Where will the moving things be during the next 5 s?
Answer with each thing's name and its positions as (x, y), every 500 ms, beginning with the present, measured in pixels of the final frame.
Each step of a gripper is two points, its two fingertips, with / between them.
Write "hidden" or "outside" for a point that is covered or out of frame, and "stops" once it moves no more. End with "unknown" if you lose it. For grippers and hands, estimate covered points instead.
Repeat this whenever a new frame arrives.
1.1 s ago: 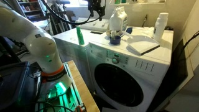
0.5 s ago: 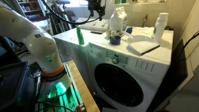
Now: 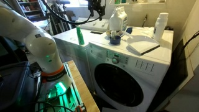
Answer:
small clear glass jar: (114, 36) (114, 36) (114, 36) (114, 36) (114, 36) (114, 36) (116, 32) (119, 25) (127, 27) (139, 33) (146, 34)
gripper: (101, 21)/(93, 17) (104, 20)/(96, 17) (112, 25)/(104, 24) (116, 30)/(108, 30) (118, 33)/(110, 33) (118, 35)/(112, 35) (119, 32)/(114, 32) (121, 25)/(116, 24) (134, 24)/(129, 24) (144, 32)/(139, 31) (150, 34)/(146, 32)

